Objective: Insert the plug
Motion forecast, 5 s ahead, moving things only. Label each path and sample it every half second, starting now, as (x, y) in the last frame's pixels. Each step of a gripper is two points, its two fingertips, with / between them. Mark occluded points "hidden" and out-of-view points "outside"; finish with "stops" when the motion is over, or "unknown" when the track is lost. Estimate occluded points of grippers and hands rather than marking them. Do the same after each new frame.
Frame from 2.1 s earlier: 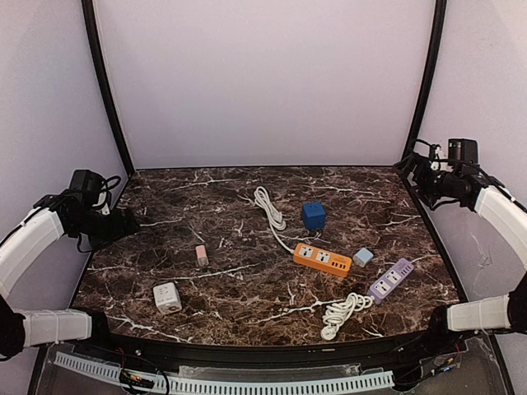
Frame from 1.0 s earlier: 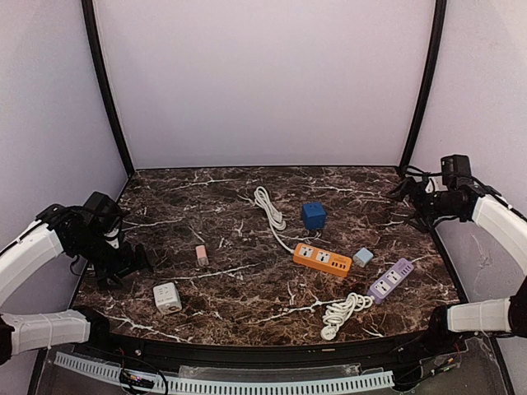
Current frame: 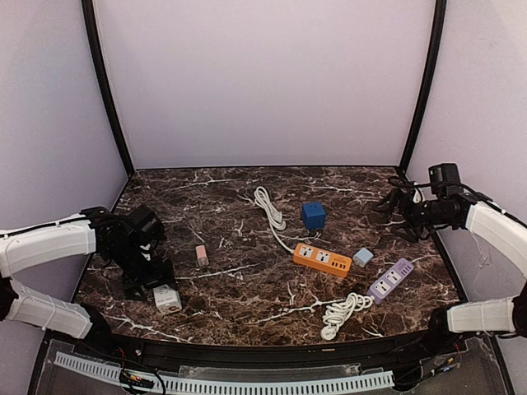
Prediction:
white cube adapter: (167, 298) (169, 297) (172, 295) (190, 262) (210, 237) (229, 215) (246, 194) (255, 171) (250, 153) (241, 138) (235, 131)
robot's left gripper: (147, 299)/(177, 288) (155, 298)/(182, 291) (161, 291)/(181, 287) (181, 257)/(198, 254) (203, 225)/(214, 225) (218, 211)/(225, 212) (235, 192)/(240, 188) (248, 180)/(254, 170) (242, 157)/(245, 139) (235, 147)/(231, 127) (231, 141)/(225, 121)
robot's right gripper: (373, 208)/(391, 230) (372, 210)/(390, 232) (371, 207)/(389, 229) (374, 193)/(391, 213) (384, 176)/(399, 188) (379, 174)/(395, 177) (355, 174)/(372, 173) (331, 177)/(353, 173) (296, 165)/(322, 158) (264, 143)/(294, 129) (234, 151)/(266, 129)

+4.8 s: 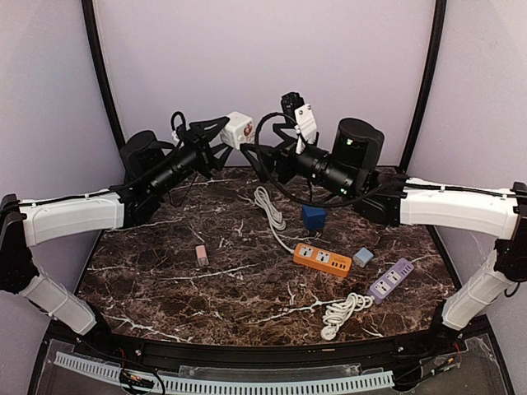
white cube adapter: (237, 130) (234, 130) (234, 129) (233, 128) (233, 129) (234, 130) (235, 134) (236, 137) (239, 141) (271, 154) (286, 195)
robot's left gripper: (233, 140)/(227, 121) (227, 140)/(221, 120) (228, 140)/(221, 120) (228, 139)/(221, 120) (228, 140)/(221, 120) (228, 142)/(223, 122) (227, 142)/(222, 122) (226, 141)/(221, 122) (221, 155)/(213, 121) (199, 170)/(200, 137) (182, 185)/(192, 155)
robot's right gripper: (241, 147)/(273, 128) (232, 149)/(264, 126) (223, 140)/(254, 119) (224, 142)/(248, 124) (223, 140)/(244, 124) (221, 137)/(243, 122) (221, 143)/(245, 125) (223, 141)/(242, 127) (231, 151)/(249, 138) (268, 159)/(283, 145) (286, 202)/(296, 187)

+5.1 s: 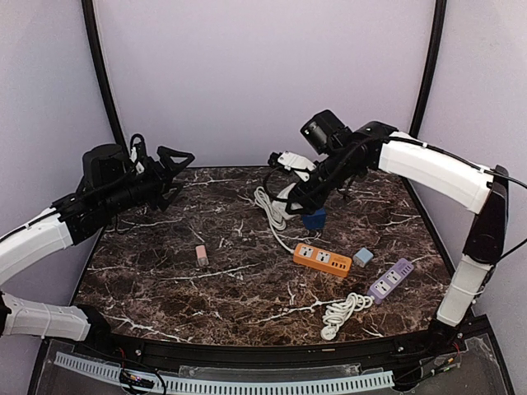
white cube adapter: (288, 202) (299, 223) (304, 238) (309, 241) (311, 240) (310, 242) (309, 244) (308, 246) (303, 251) (299, 257) (298, 257)
orange power strip: (322, 259) (322, 259) (322, 259) (322, 259) (322, 259) (322, 259) (322, 259) (320, 261) (316, 266) (314, 273) (313, 274)
robot's left gripper: (181, 185)/(192, 157) (174, 192)/(192, 171) (169, 197)/(190, 181) (169, 197)/(190, 183) (172, 200)/(194, 187) (173, 199)/(195, 187) stops
robot's right gripper: (289, 210)/(299, 196) (300, 230)/(308, 215) (307, 245)/(313, 229) (314, 247)/(319, 231) (315, 247)/(320, 230) (313, 249)/(318, 233) (312, 250)/(318, 235) (310, 250)/(315, 235) (306, 258)/(310, 241) (301, 264)/(306, 248) (298, 264)/(305, 248)

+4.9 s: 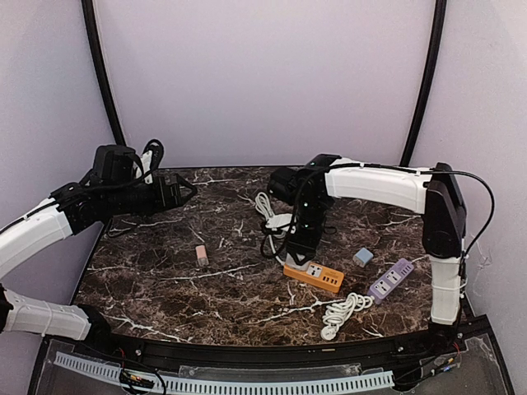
white cube adapter: (298, 257) (297, 256) (294, 259) (291, 259) (285, 257) (274, 253) (269, 250) (266, 248) stops
orange power strip: (313, 274) (313, 274) (309, 276) (307, 276) (300, 274) (289, 272) (284, 270) stops
robot's left gripper: (172, 198)/(196, 190) (173, 199)/(197, 191) (173, 199)/(197, 191) (169, 199)/(193, 191) (165, 201)/(188, 194) (161, 202)/(185, 195) (155, 210)/(180, 204) (154, 215)/(179, 209) (158, 222)/(183, 217) (166, 232)/(190, 227) (177, 246)/(202, 241)
robot's right gripper: (299, 264)/(305, 248) (296, 263)/(305, 248) (291, 266)/(301, 251) (290, 267)/(299, 251) (282, 265)/(294, 250) (270, 260)/(282, 246) (262, 256)/(274, 242) (261, 256)/(274, 242) (253, 255)/(274, 233) (251, 243)/(275, 221) (256, 220)/(286, 200)

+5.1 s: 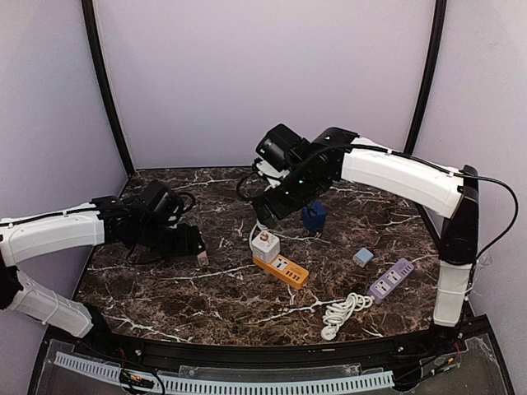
pink plug: (202, 255) (202, 255) hidden hidden hidden hidden (196, 227) (193, 216) (199, 203) (219, 200) (235, 203)
robot's left gripper: (179, 251)/(204, 247) (189, 257)/(212, 251) (191, 259)/(210, 254) (193, 261)/(209, 257) (195, 260)/(208, 257) (199, 255)/(206, 254) (190, 241)/(197, 241) (184, 217)/(191, 219) (192, 203)/(197, 209) (214, 200)/(217, 208) (237, 210)/(237, 217)
robot's right gripper: (261, 221)/(291, 202) (277, 224)/(308, 205) (284, 223)/(315, 204) (287, 223)/(316, 202) (288, 225)/(316, 203) (285, 223)/(313, 201) (278, 207)/(308, 188) (267, 194)/(297, 179) (257, 189)/(286, 186) (257, 184)/(282, 185) (279, 185)/(288, 163)

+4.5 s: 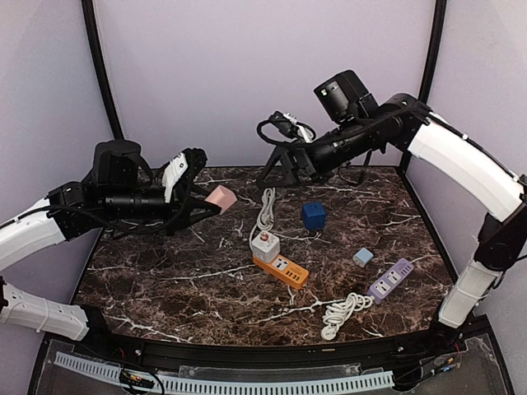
pink plug: (221, 200) (236, 203) (251, 207) (257, 216) (256, 217) (255, 218) (254, 220) (253, 220) (253, 223) (257, 232) (265, 240)
robot's left gripper: (216, 200)/(219, 208) (238, 211)/(238, 218) (246, 210)/(246, 216) (251, 219)/(250, 225) (251, 218)/(250, 225) (252, 220)/(251, 226) (251, 221)/(250, 228) (251, 222)/(250, 229) (251, 218)/(250, 231) (237, 204)/(241, 239) (217, 209)/(225, 244)
robot's right gripper: (259, 184)/(283, 184) (280, 186)/(288, 162) (278, 209)/(276, 175) (268, 230)/(266, 202) (261, 233)/(259, 210) (259, 230)/(258, 213) (258, 229)/(258, 216) (256, 231)/(255, 218) (255, 229)/(255, 220) (261, 241)/(261, 232) (270, 244)/(270, 235)

